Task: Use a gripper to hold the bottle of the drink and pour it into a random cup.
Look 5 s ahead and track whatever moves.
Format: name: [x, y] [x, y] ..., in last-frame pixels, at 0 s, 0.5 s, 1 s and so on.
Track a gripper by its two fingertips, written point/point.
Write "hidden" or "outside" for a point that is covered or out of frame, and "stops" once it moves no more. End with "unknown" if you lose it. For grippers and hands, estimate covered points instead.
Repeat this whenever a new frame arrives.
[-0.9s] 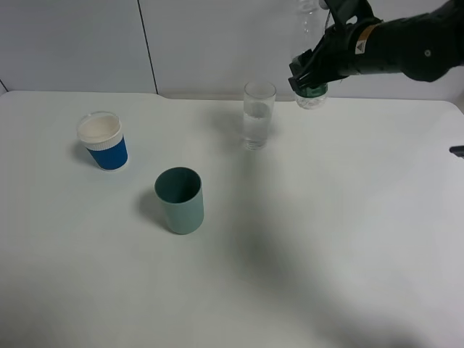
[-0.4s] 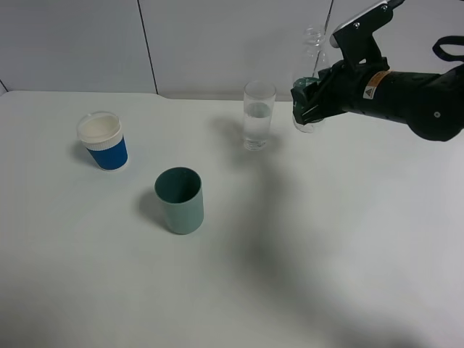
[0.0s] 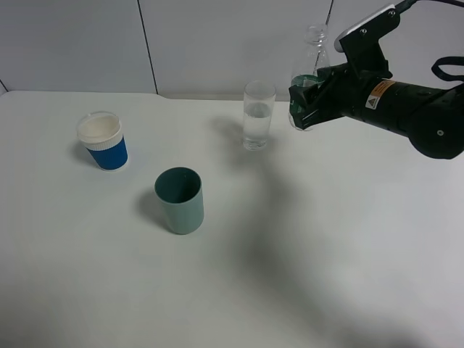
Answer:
clear plastic bottle with green label: [308, 81] [304, 102] [294, 116] [287, 126] [286, 131] stops
black robot gripper: [291, 93]/[318, 75] [287, 113]/[311, 96] [278, 125]/[302, 109] [272, 136]/[295, 120] [270, 140]/[294, 125] [270, 139]/[295, 124] [269, 138]/[297, 121] [269, 137]/[299, 119] [268, 135]/[302, 116] [276, 118]/[307, 102] [288, 91]/[314, 82]

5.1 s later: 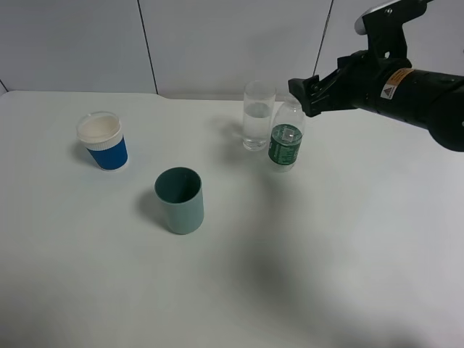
black robot gripper: [291, 84]/[316, 78] [319, 63]/[348, 52] [381, 30]/[422, 15] outside outside outside outside outside outside outside outside

